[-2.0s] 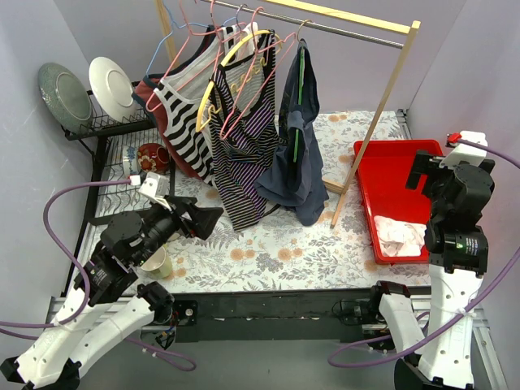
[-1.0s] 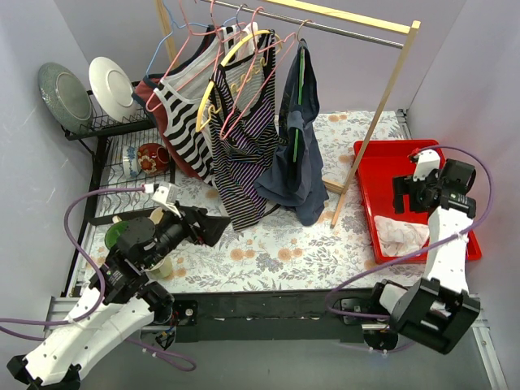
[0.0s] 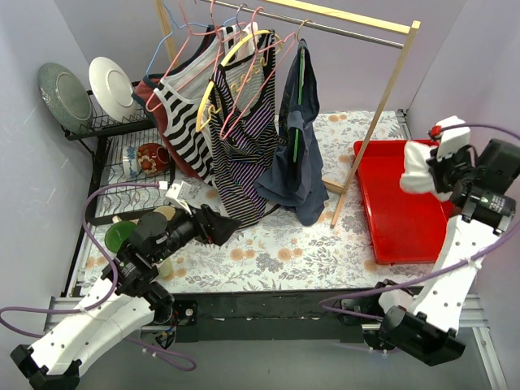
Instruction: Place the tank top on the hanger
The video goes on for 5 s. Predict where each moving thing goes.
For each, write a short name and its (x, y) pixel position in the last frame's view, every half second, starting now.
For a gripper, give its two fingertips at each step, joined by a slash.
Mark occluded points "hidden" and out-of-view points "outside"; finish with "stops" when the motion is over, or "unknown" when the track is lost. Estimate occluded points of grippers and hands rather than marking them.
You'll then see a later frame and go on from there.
white tank top: (422, 171) (351, 207) (305, 237) (300, 257) (299, 258) (300, 258) (301, 258) (302, 258) (303, 254) (292, 242) (275, 246)
robot's left gripper: (220, 213)/(241, 220) (222, 210)/(242, 216) (238, 226)/(254, 228) (263, 256)/(283, 258) (259, 245)/(279, 246) (260, 234)/(280, 235) (283, 219)/(296, 223) (288, 218)/(292, 219) (271, 227)/(272, 227) (249, 197)/(250, 198) (249, 214)/(251, 215)
robot's right gripper: (433, 169)/(433, 169) (345, 181)/(345, 181) (316, 244)/(320, 223) (316, 255)/(318, 236) (300, 253)/(297, 243) (304, 241)/(304, 241) (320, 248)/(320, 248) (321, 248)/(321, 248) (327, 233)/(327, 233) (350, 170)/(350, 170) (338, 201)/(338, 201)

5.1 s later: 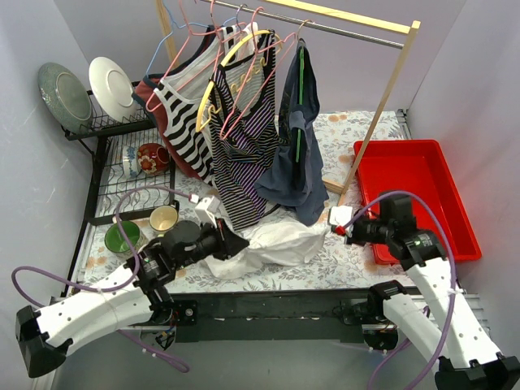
pink wire hanger: (256, 71) (256, 71) (256, 71) (256, 71) (258, 71) (260, 70) (259, 66) (255, 74) (258, 81) (258, 70) (249, 83)
robot's left gripper: (247, 240)/(248, 241) (232, 240)/(251, 240) (227, 168)/(253, 175) (240, 105)/(270, 107) (232, 88)/(254, 89) (241, 96)/(248, 97) (248, 92)/(250, 93) (242, 92)/(244, 92) (244, 101)/(246, 102) (246, 93)/(249, 94) (232, 110)/(234, 111)
robot's right gripper: (331, 227)/(331, 227) (330, 247)/(336, 222) (322, 241)/(330, 216) (324, 239)/(334, 216) (325, 237)/(336, 215) (326, 236)/(338, 214) stops

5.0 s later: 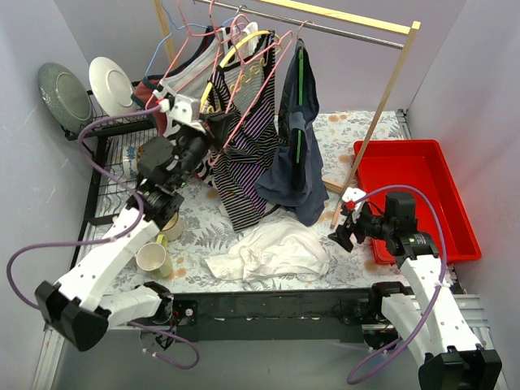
pink wire hanger: (248, 84) (232, 153) (227, 211) (242, 235) (269, 242) (300, 244) (331, 241) (330, 242) (329, 241) (323, 240) (318, 239)
robot's left gripper: (230, 112)/(233, 112) (197, 182)/(199, 183) (197, 230)/(198, 232) (213, 246)/(214, 248) (226, 243)/(227, 245) (232, 238)/(244, 245) (228, 252)/(243, 248) (236, 254)/(245, 252) (242, 251)/(244, 250) (241, 241)/(242, 241) (237, 247)/(238, 247)
robot's right gripper: (328, 234)/(341, 213) (330, 237)/(335, 211) (308, 231)/(304, 203) (280, 236)/(271, 209) (280, 238)/(280, 238) (336, 237)/(336, 237) (357, 243)/(357, 243) (356, 243)/(356, 243) (354, 243)/(354, 243) (343, 245)/(343, 245) (341, 240)/(341, 240)

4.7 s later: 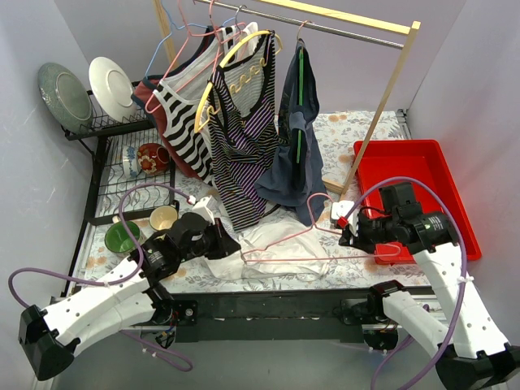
pink wire hanger: (318, 241) (317, 238) (305, 225) (301, 223) (302, 225) (302, 227) (303, 228) (302, 232) (299, 237) (297, 237) (269, 241)
robot's left gripper: (239, 246)/(240, 245) (237, 247)/(238, 247) (241, 243)/(243, 243) (223, 215)/(238, 219) (232, 224)/(241, 237) (230, 226)/(234, 238) (242, 225)/(245, 236) (246, 210)/(254, 240) (275, 210)/(280, 239) (286, 233)/(286, 235) (263, 240)/(264, 242)
robot's right gripper: (339, 242)/(339, 242) (340, 240)/(340, 240) (322, 230)/(322, 230) (317, 228)/(317, 228) (318, 229)/(318, 229) (319, 230)/(319, 230) (319, 231)/(319, 231) (320, 233)/(320, 233) (319, 237)/(319, 237) (318, 235)/(318, 235) (321, 236)/(324, 213)

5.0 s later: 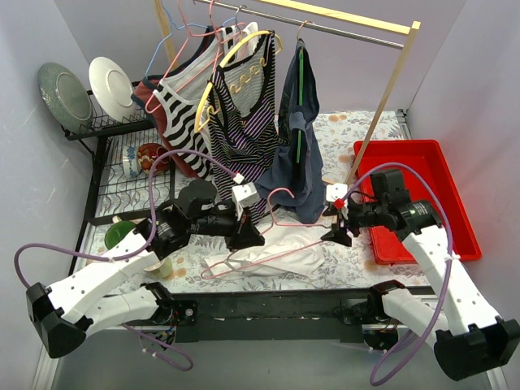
pink wire hanger: (269, 241) (263, 241) (262, 239) (260, 237) (259, 238) (259, 238) (258, 238) (258, 238) (256, 239) (259, 241) (264, 244)
robot's left gripper: (264, 241)/(265, 242) (254, 241)/(255, 242) (255, 239)/(256, 240) (253, 238)/(254, 239) (252, 239)/(253, 240) (252, 239)/(253, 240) (251, 239)/(252, 240) (251, 239)/(252, 241) (247, 239)/(249, 241) (250, 243)/(251, 245) (255, 245)/(256, 247)
robot's right gripper: (321, 237)/(322, 215) (328, 254)/(327, 234) (317, 289)/(313, 283) (316, 280)/(313, 272) (317, 278)/(314, 267) (316, 280)/(314, 272) (315, 275)/(314, 266) (316, 275)/(315, 270) (324, 256)/(324, 256) (348, 226)/(348, 226) (343, 214)/(343, 214)

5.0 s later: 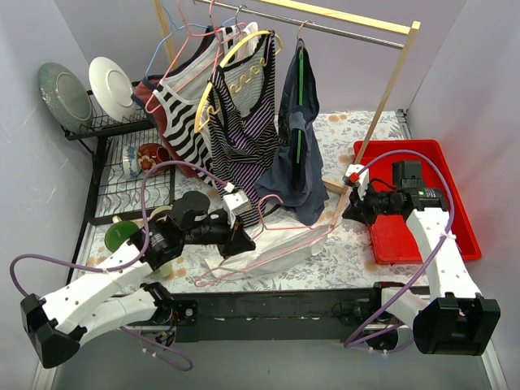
white tank top: (271, 249) (271, 250) (271, 251) (271, 248) (275, 238) (296, 205) (320, 188) (323, 183) (323, 178) (325, 176) (317, 179)
pink wire hanger: (264, 244) (266, 238) (276, 234) (283, 223) (294, 193) (312, 153) (333, 123) (342, 106) (343, 91) (336, 89) (323, 94)
robot's left gripper: (255, 245)/(256, 247) (255, 239)/(256, 241) (265, 238)/(266, 240) (275, 229)/(275, 230) (285, 200)/(286, 202) (306, 157)/(308, 158) (328, 127)/(331, 127) (341, 103)/(344, 104) (341, 94)/(344, 94) (336, 93)/(339, 93) (318, 105)/(342, 105)
robot's right gripper: (343, 214)/(343, 214) (343, 219)/(343, 219) (335, 215)/(335, 215) (339, 224)/(342, 212) (352, 204)/(362, 189) (372, 181)/(397, 165) (373, 179)/(401, 165) (370, 185)/(397, 171) stops

